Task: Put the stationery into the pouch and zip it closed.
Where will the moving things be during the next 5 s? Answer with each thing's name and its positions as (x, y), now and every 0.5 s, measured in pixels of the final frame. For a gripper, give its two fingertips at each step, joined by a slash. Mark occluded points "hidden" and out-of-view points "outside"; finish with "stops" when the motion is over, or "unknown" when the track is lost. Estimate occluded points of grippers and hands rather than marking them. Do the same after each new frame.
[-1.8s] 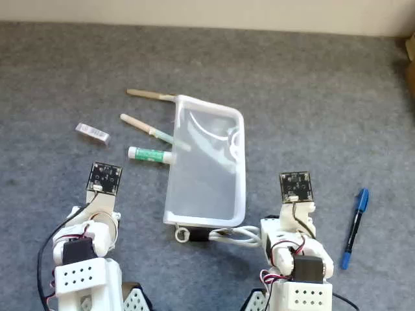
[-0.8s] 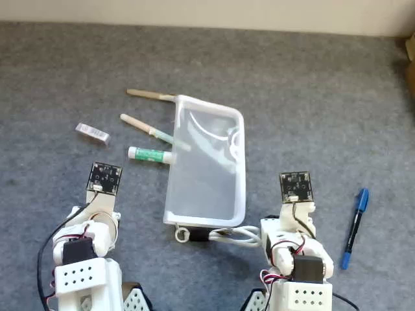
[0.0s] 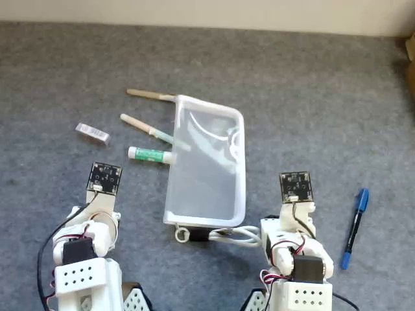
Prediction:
right gripper: (274, 216)/(283, 216) (274, 216)/(283, 216) (274, 216)/(283, 216) (280, 199)/(288, 197) (274, 193)/(283, 190) (237, 211)/(250, 200) (202, 230)/(220, 210) (192, 241)/(209, 218) (195, 242)/(208, 224) (197, 238)/(207, 224) (199, 233)/(206, 225)

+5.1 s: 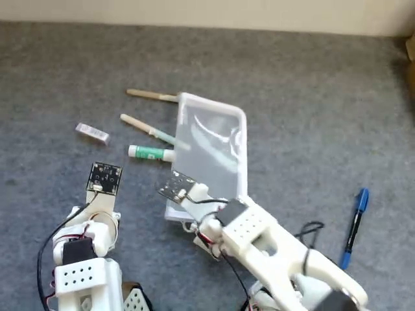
translucent white zipper pouch: (209, 160) (207, 155) (213, 155) (213, 154) (217, 151) (217, 148) (217, 146) (217, 145) (217, 140) (210, 139) (210, 139)
coiled white cable with black strap: (227, 235) (224, 230) (224, 224) (222, 220) (230, 216) (228, 213) (226, 209) (226, 209) (226, 209) (226, 212) (239, 209)
left gripper: (102, 209)/(109, 210) (102, 209)/(109, 210) (108, 207)/(115, 209) (112, 202)/(118, 204) (102, 171)/(110, 174) (110, 166)/(153, 183) (121, 167)/(165, 188) (138, 169)/(180, 193) (142, 164)/(182, 184) (154, 168)/(167, 174) (157, 169)/(163, 172)
right gripper: (200, 233)/(206, 225) (193, 220)/(200, 213) (193, 215)/(200, 208) (191, 212)/(198, 205) (199, 207)/(207, 200) (198, 203)/(206, 196) (196, 198)/(204, 189) (196, 198)/(204, 189) (196, 198)/(204, 189) (197, 201)/(205, 192) (213, 198)/(221, 190)

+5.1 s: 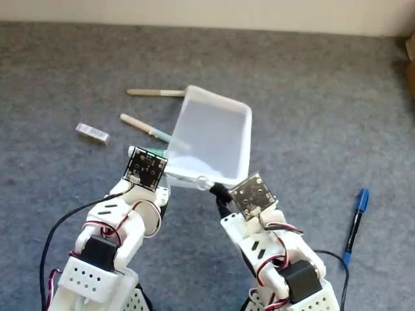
translucent white zipper pouch: (210, 139) (207, 137) (204, 136) (204, 136) (204, 136) (207, 135) (207, 137) (202, 144) (196, 151) (194, 156) (177, 146)
coiled white cable with black strap: (243, 209) (256, 202) (271, 195) (282, 192) (287, 192) (280, 192) (269, 194) (268, 195) (267, 197) (230, 234) (229, 228)
left gripper: (157, 168)/(163, 172) (157, 168)/(163, 172) (157, 168)/(163, 172) (157, 168)/(163, 172) (157, 168)/(164, 171) (155, 166)/(170, 172) (149, 164)/(174, 173) (147, 166)/(165, 172) (146, 167)/(155, 171) (142, 164)/(148, 168) (122, 160)/(128, 163)
right gripper: (217, 197)/(225, 190) (233, 189)/(242, 183) (250, 182)/(260, 178) (260, 179)/(270, 176) (264, 178)/(275, 175) (257, 178)/(268, 173) (245, 179)/(258, 173) (244, 180)/(260, 173) (243, 182)/(262, 174) (256, 179)/(285, 169) (267, 176)/(300, 169)

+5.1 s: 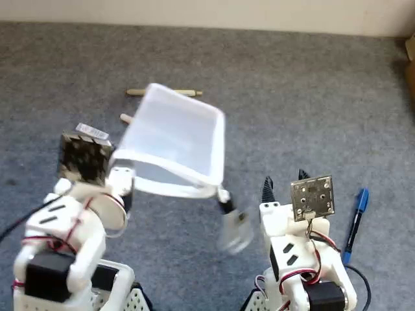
translucent white zipper pouch: (173, 143) (126, 147) (104, 153) (98, 165) (95, 166) (94, 161) (90, 152) (89, 156) (89, 158) (89, 161) (89, 162)
coiled white cable with black strap: (232, 223) (204, 181) (158, 182) (148, 186) (144, 185) (147, 180) (152, 169) (148, 172) (147, 174) stops
green and white glue stick: hidden hidden (153, 150) (153, 143) stops
left gripper: (117, 159)/(123, 162) (82, 157)/(87, 161) (67, 158)/(71, 162) (62, 170)/(66, 174) (59, 170)/(63, 174) (60, 164)/(64, 168) (56, 159)/(60, 163) (56, 162)/(60, 166) (56, 164)/(60, 168) (56, 167)/(60, 170) (56, 167)/(60, 171)
right gripper: (268, 176)/(302, 169) (268, 176)/(302, 169) (268, 176)/(302, 169) (268, 176)/(302, 169) (268, 175)/(301, 168) (266, 174)/(298, 167) (264, 180)/(295, 174) (273, 178)/(305, 174) (297, 173)/(331, 174) (326, 184)/(358, 191) (343, 193)/(372, 204)

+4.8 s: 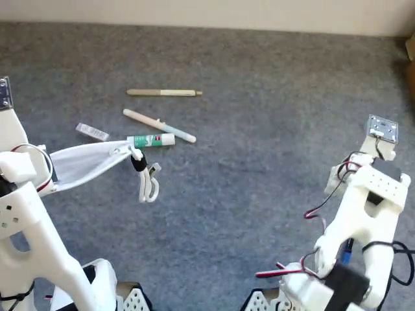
blue and black marker: (355, 228) hidden hidden hidden hidden hidden hidden (323, 193) (290, 174) (256, 160) (220, 148)
right gripper: (338, 192)/(368, 202) (351, 194)/(378, 206) (351, 195)/(376, 208) (349, 198)/(373, 211) (348, 203)/(370, 213) (346, 208)/(358, 211) (328, 187)/(340, 189) (312, 165)/(325, 163) (281, 140)/(295, 138) (250, 126)/(265, 123) (214, 116)/(230, 112)

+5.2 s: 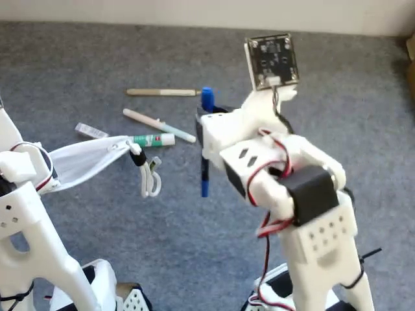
translucent white zipper pouch: (88, 160) (88, 160) (88, 160) (88, 160) (88, 160) (88, 160) (87, 162) (87, 163) (86, 163) (86, 163) (73, 159)
coiled white cable with black strap: (147, 172) (147, 172) (147, 172) (147, 172) hidden hidden hidden hidden hidden (146, 174) (136, 167)
blue and black marker: (206, 142) (173, 124) (143, 104) (114, 101) (85, 125) (82, 136) (85, 149) (83, 164) (86, 170) (86, 171) hidden
left gripper: (55, 168)/(59, 172) (55, 168)/(59, 172) (55, 168)/(59, 172) (55, 168)/(59, 172) (55, 168)/(59, 172) (55, 168)/(59, 172) (55, 168)/(59, 172) (55, 170)/(59, 173) (55, 170)/(59, 174) (55, 170)/(59, 174) (41, 171)/(45, 175)
right gripper: (198, 111)/(215, 107) (167, 94)/(185, 87) (138, 76)/(159, 68) (109, 77)/(130, 69) (77, 104)/(98, 94) (73, 120)/(92, 110) (73, 140)/(89, 128) (71, 159)/(88, 142) (77, 166)/(96, 143) (102, 162)/(122, 138) (143, 141)/(164, 122)

